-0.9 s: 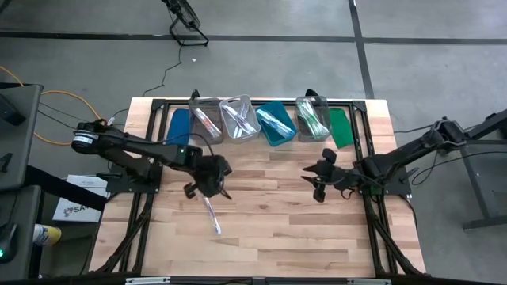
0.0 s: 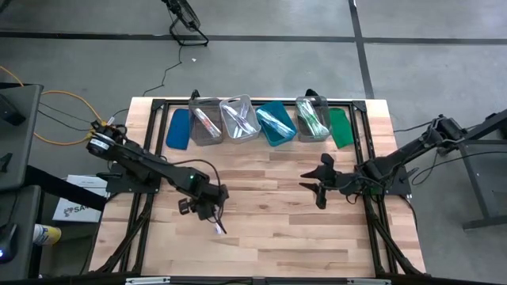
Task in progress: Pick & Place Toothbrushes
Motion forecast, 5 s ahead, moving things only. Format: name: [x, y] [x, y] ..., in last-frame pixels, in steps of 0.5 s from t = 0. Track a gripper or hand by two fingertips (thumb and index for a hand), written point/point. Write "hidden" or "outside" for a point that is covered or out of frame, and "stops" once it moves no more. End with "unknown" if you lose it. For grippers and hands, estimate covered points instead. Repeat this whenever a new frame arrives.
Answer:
wrapped white and purple toothbrush: [212, 215] [212, 215] [213, 217] [221, 185] [229, 152] [238, 118] stops
human hand: outside outside outside outside outside [200, 283]/[206, 275] [199, 280]/[208, 270] [198, 277]/[207, 265] [199, 274]/[204, 259] outside outside
robot's left gripper: [215, 206]/[206, 209] [213, 206]/[207, 208] [212, 207]/[211, 207] [227, 186]/[226, 187] [241, 142]/[241, 143] [241, 112]/[241, 113] [239, 114]/[239, 114] [238, 116]/[238, 116] [240, 110]/[236, 117] [237, 116]/[230, 126] [222, 140]/[218, 152]
robot's right gripper: [299, 183]/[300, 177] [299, 183]/[300, 177] [299, 183]/[300, 177] [299, 183]/[300, 177] [299, 183]/[300, 177] [299, 183]/[300, 177] [299, 183]/[300, 177] [299, 183]/[300, 176] [299, 183]/[300, 177] [297, 177]/[299, 171] [299, 166]/[300, 161]

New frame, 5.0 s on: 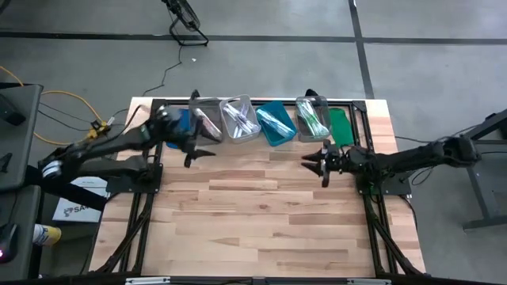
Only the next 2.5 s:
robot's left gripper: [221, 141]/[217, 153] [205, 148]/[204, 160] [201, 150]/[202, 163] [199, 148]/[201, 161] stops
robot's right gripper: [300, 164]/[301, 159] [309, 152]/[310, 147] [315, 148]/[317, 144] stops

